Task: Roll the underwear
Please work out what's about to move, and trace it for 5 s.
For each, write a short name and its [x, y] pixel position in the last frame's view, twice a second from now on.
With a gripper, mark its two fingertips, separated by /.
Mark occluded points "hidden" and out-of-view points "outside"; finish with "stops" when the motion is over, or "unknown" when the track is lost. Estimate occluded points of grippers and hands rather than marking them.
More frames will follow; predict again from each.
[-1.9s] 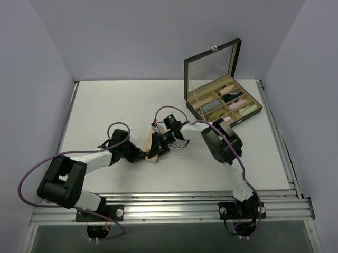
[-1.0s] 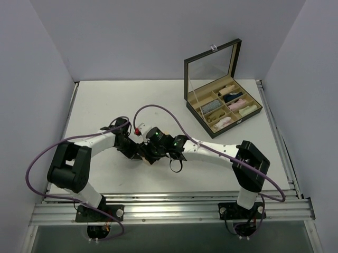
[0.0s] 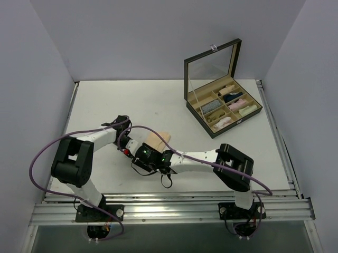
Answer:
beige underwear: [153, 146] [153, 146] [155, 147] [154, 147] [154, 147] [154, 147] [152, 150] [151, 155] [153, 155] [156, 156] [159, 158]
robot's left gripper: [144, 158]/[144, 158] [143, 159]/[143, 159] [138, 159]/[144, 153] [132, 155]/[140, 148] [135, 154]/[143, 147] [143, 155]/[147, 152] [142, 156]/[143, 156] [140, 162]/[141, 162] [141, 163]/[141, 162] [142, 164]/[143, 163] [139, 157]/[146, 153]
robot's right gripper: [146, 162]/[150, 154] [146, 162]/[148, 158] [146, 159]/[148, 157] [144, 157]/[146, 157] [146, 157]/[147, 156] [147, 156]/[148, 156] [153, 153]/[160, 151] [141, 163]/[149, 156] [138, 170]/[147, 162] [143, 167]/[145, 165] [150, 166]/[152, 165]

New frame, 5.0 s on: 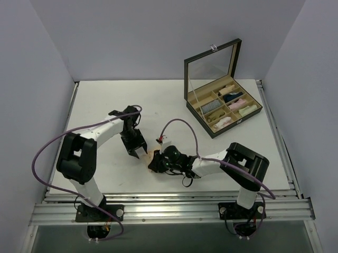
beige underwear: [160, 158] [161, 157] [162, 157] [162, 157] [162, 159] [161, 164] [160, 166] [159, 167] [157, 168] stops
robot's left gripper: [139, 157]/[146, 153] [140, 155]/[148, 150] [147, 156]/[156, 151] [148, 161]/[157, 158] [154, 160]/[155, 159] [149, 167]/[150, 167] [148, 169]/[150, 169] [145, 171]/[150, 169] [136, 158]/[144, 154] [144, 166]/[153, 163] [139, 170]/[148, 165]
robot's right gripper: [150, 166]/[152, 165] [155, 165]/[157, 165] [156, 165]/[158, 165] [156, 165]/[158, 165] [160, 163]/[165, 162] [148, 167]/[158, 160] [145, 176]/[153, 169] [149, 175]/[153, 173] stops

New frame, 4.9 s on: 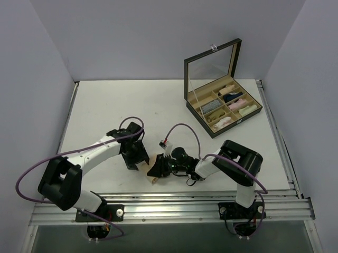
beige underwear: [156, 169] [157, 170] [158, 172] [157, 173] [155, 174] [157, 173] [158, 173] [160, 173] [164, 174] [166, 173] [166, 172]
robot's left gripper: [138, 169]/[148, 164] [147, 170]/[148, 169] [150, 171]/[152, 170] [150, 173]/[152, 172] [147, 176]/[149, 175] [134, 166]/[143, 161] [143, 169]/[153, 164] [152, 169]/[154, 168] [158, 169]/[160, 168] stops
robot's right gripper: [148, 175]/[151, 174] [148, 174]/[151, 173] [160, 170]/[169, 166] [148, 179]/[159, 171] [151, 180]/[153, 178] [154, 176]/[157, 175] [153, 176]/[156, 176] [153, 176]/[156, 175] [161, 170]/[170, 166] [156, 180]/[165, 173] [155, 181]/[164, 173]

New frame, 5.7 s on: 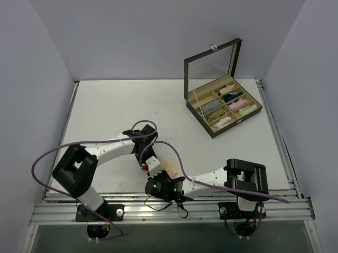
beige underwear: [166, 170] [154, 166] [152, 166] [152, 168] [155, 169] [157, 169] [155, 170] [155, 171] [157, 171] [170, 150] [185, 122]
robot's left gripper: [151, 170]/[156, 167] [134, 165]/[143, 159] [135, 168]/[144, 162] [143, 166]/[148, 163] [150, 165]/[153, 164] [151, 166]/[154, 165] [151, 166]/[154, 165] [150, 165]/[154, 164] [134, 145]/[140, 141] [133, 148]/[139, 144] [139, 147]/[144, 143]
robot's right gripper: [158, 176]/[161, 174] [148, 170]/[151, 169] [147, 171]/[149, 170] [149, 170]/[151, 170] [154, 168]/[160, 166] [158, 170]/[169, 167] [155, 170]/[165, 169] [157, 171]/[159, 171] [161, 174]/[163, 173] [175, 141]/[177, 141] [201, 93]/[203, 94]

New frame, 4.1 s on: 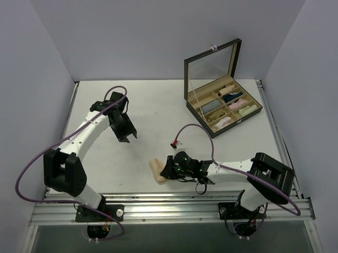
beige underwear: [158, 171] [173, 143] [189, 115] [201, 93] [200, 97] [198, 101] stops
robot's left gripper: [130, 141]/[136, 138] [134, 149]/[140, 145] [139, 147]/[145, 143] [138, 148]/[144, 143] [138, 149]/[143, 145] stops
robot's right gripper: [162, 174]/[164, 173] [182, 127]/[184, 127] [201, 92]/[203, 93] [203, 94]/[205, 95] [202, 97]/[203, 98] [200, 99]/[202, 100] [198, 104]/[199, 105] [198, 104]/[200, 105] [195, 100]/[199, 105] [194, 99]/[200, 105] [199, 98]/[205, 104]

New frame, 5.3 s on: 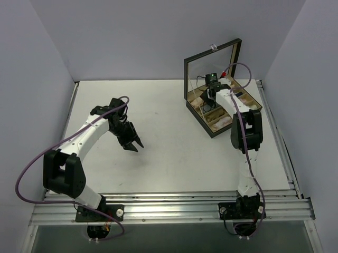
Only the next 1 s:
robot's left gripper: [138, 150]/[143, 147] [139, 150]/[143, 146] [139, 142]/[144, 139]

